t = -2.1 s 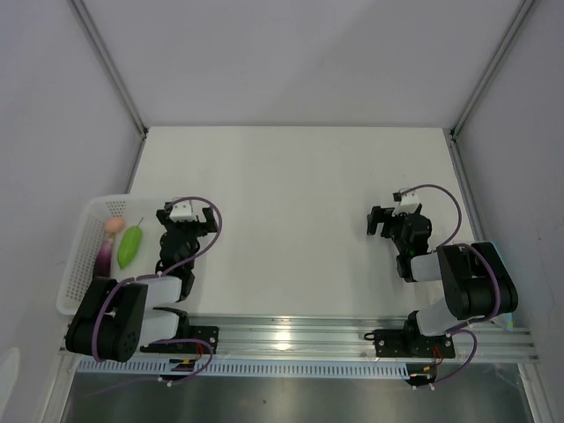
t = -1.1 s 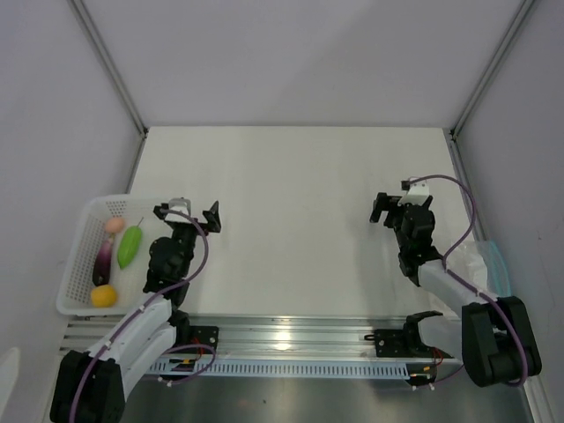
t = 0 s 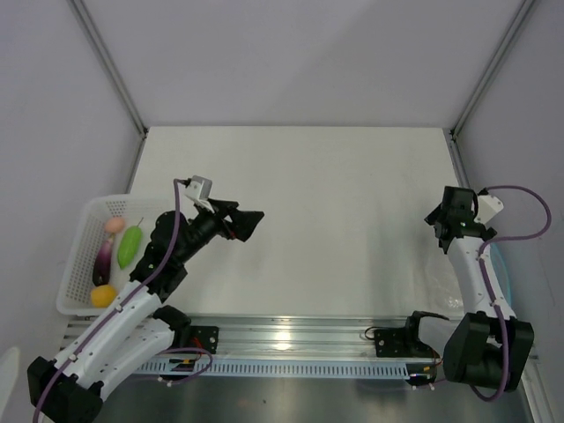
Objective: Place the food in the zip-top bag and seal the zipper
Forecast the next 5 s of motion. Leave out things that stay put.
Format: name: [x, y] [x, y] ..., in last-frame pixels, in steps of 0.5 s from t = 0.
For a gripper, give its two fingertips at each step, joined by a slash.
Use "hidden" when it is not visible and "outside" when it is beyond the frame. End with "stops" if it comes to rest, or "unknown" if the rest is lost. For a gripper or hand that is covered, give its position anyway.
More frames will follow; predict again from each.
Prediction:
clear zip-top bag with blue zipper: [468, 284] [464, 272] [407, 251] [360, 234] [360, 234] [356, 235] [330, 235] [300, 235] [268, 253] [256, 272] [253, 274]
robot's left gripper: [239, 203]/[262, 212] [236, 213]/[258, 218] [237, 218]/[260, 221] [238, 220]/[259, 222] [244, 224]/[265, 228] [248, 229]/[268, 232] [250, 230]/[269, 233] [259, 225]/[275, 227] [264, 229]/[282, 228] [257, 235]/[277, 234] [254, 237]/[275, 235]
robot's right gripper: [440, 223]/[464, 246] [420, 239]/[442, 261] [332, 229]/[358, 234] [363, 193]/[389, 202] [391, 206]/[412, 222] [380, 217]/[394, 229] [364, 222]/[364, 222] [320, 223]/[320, 223] [292, 234]/[292, 234] [277, 243]/[277, 243] [271, 250]/[271, 250]

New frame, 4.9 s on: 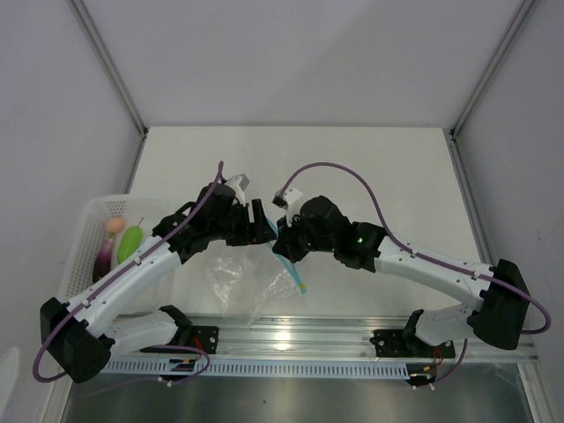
clear zip-top bag with blue zipper: [253, 273] [253, 277] [254, 276] [258, 272] [272, 262] [291, 251] [299, 245] [307, 244] [315, 246] stops
robot's left gripper: [255, 238]/[276, 236] [261, 235]/[269, 235] [269, 233]/[269, 233] [274, 234]/[274, 234] [280, 229]/[280, 229] [273, 229]/[273, 229] [276, 233]/[276, 233] [279, 233]/[285, 232] [238, 230]/[262, 222] [179, 241]/[203, 217] [148, 249]/[156, 218]
robot's right gripper: [273, 249]/[273, 249] [268, 252]/[268, 252] [271, 253]/[287, 242] [292, 240]/[318, 230] [285, 245]/[292, 243] [305, 226]/[305, 226] [312, 226]/[312, 226] [315, 218]/[315, 218] [302, 226]/[302, 226] [302, 224]/[302, 224] [301, 228]/[301, 228]

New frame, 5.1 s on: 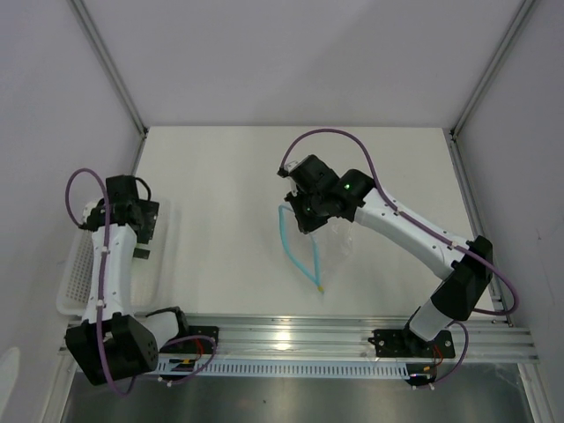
clear zip-top bag with blue zipper: [317, 246] [317, 248] [326, 247] [330, 246] [331, 248] [332, 248] [333, 248] [335, 247] [334, 246] [332, 244] [325, 243]
green pepper: [130, 245] [130, 245] [130, 245] [130, 245] [130, 245] [130, 245] [131, 242] [132, 240] [134, 235] [144, 216] [203, 187]
robot's left gripper: [147, 250]/[153, 218] [145, 254]/[137, 225] [138, 254]/[124, 229] [131, 254]/[117, 230] [130, 255]/[117, 232] [131, 256]/[119, 235] [130, 251]/[123, 237] [128, 249]/[123, 238] [127, 242]/[124, 230] [133, 222]/[135, 209] [203, 181]/[210, 172]

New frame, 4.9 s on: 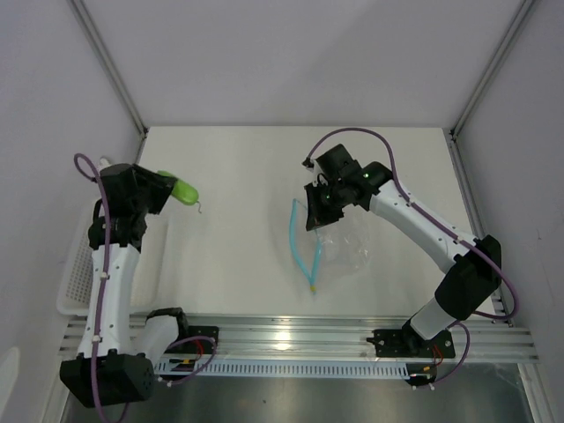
clear zip-top bag with blue zipper: [329, 244] [316, 241] [313, 238] [304, 235] [298, 234] [297, 236] [299, 239] [301, 242] [302, 245] stops
green pepper: [179, 188] [262, 184] [284, 217] [291, 230] [289, 227] [292, 234] [295, 249] [298, 262] stops
robot's left gripper: [168, 191]/[174, 180] [251, 180]/[259, 176] [287, 210]/[293, 211] [286, 230]/[295, 227] [281, 218]/[291, 214] [274, 223]/[300, 217] [245, 210]/[272, 200] [168, 219]/[191, 193] [119, 261]/[140, 236] [101, 280]/[119, 258] [102, 297]/[120, 277]
robot's right gripper: [308, 228]/[308, 228] [303, 223]/[303, 223] [304, 214]/[304, 214] [305, 213]/[305, 213] [298, 217]/[298, 217] [299, 213]/[299, 213] [302, 218]/[302, 218] [303, 221]/[303, 221] [304, 225]/[304, 225] stops

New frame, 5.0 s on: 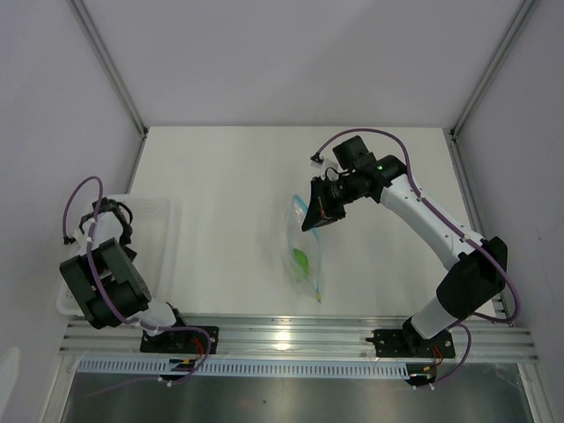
clear zip-top bag with blue zipper: [304, 249] [305, 248] [305, 247] [305, 246] [306, 245] [305, 243] [305, 242] stops
green pepper: [300, 263] [300, 263] [300, 263] [300, 263] [300, 263] [300, 263] [300, 263] [302, 262] [309, 260] stops
yellow lemon: hidden hidden hidden hidden [151, 249] [210, 235] [268, 220] [309, 213] [300, 226] [302, 242] [306, 258]
peach-coloured egg: hidden hidden [115, 225] [115, 225] hidden hidden hidden [140, 222] stops
white plastic basket: [120, 255] [120, 255] [120, 255] [120, 255] [121, 255] [129, 254] [138, 253] [144, 253] stops
robot's left gripper: [102, 295]/[120, 276] [96, 306]/[114, 285] [97, 305]/[109, 292] [97, 295]/[109, 280] [148, 253]/[163, 237] [213, 218]/[226, 207] [285, 207]/[295, 201] [310, 221]/[322, 216] [294, 228]/[311, 223] [287, 231]/[315, 226] [283, 216]/[309, 215]
robot's right gripper: [303, 229]/[303, 229] [303, 229]/[303, 229] [305, 227]/[305, 227] [306, 225]/[306, 225] [308, 225]/[308, 225] [311, 223]/[311, 223] [311, 220]/[311, 220] stops

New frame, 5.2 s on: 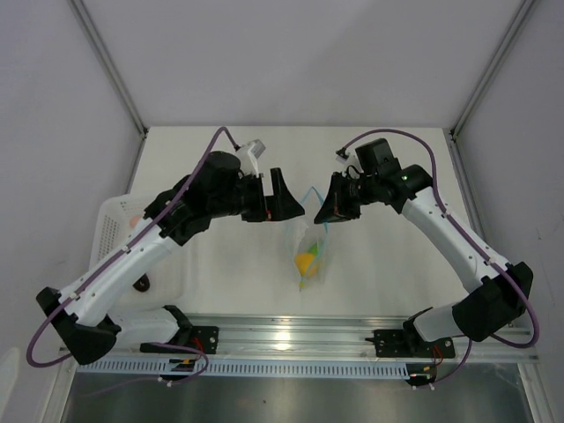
peach-coloured egg: [140, 222] hidden hidden hidden [140, 222] [140, 222] [140, 222] [142, 222] [149, 223] [156, 222] [161, 220]
robot's left gripper: [276, 211]/[303, 210] [218, 208]/[244, 197] [166, 237]/[189, 213] [150, 257]/[158, 228] [145, 248]/[148, 220] [140, 240]/[139, 215] [134, 232]/[134, 212] [133, 229]/[134, 210] [135, 231]/[136, 216] [141, 232]/[145, 214] [144, 222]/[153, 203]

